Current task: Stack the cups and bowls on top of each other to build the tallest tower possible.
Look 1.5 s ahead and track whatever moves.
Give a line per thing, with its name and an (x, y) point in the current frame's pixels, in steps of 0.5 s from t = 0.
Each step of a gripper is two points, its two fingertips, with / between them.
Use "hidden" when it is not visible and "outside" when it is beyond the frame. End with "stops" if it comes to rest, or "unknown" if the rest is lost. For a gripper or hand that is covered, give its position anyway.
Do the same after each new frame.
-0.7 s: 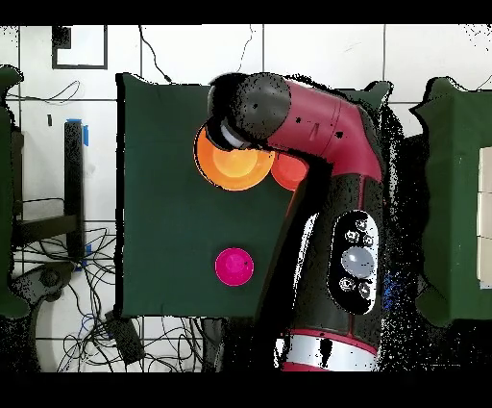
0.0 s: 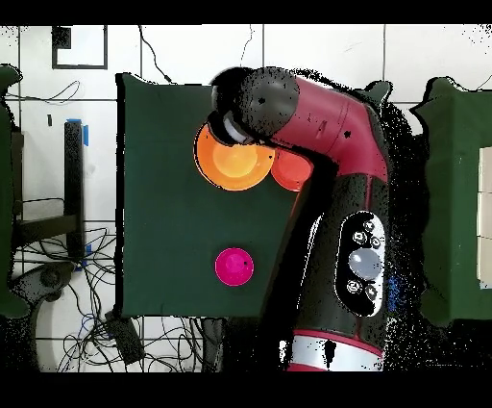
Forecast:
gripper: (249, 112)/(261, 127) (286, 94)/(297, 111) (338, 80)/(348, 98) (353, 79)/(362, 98)

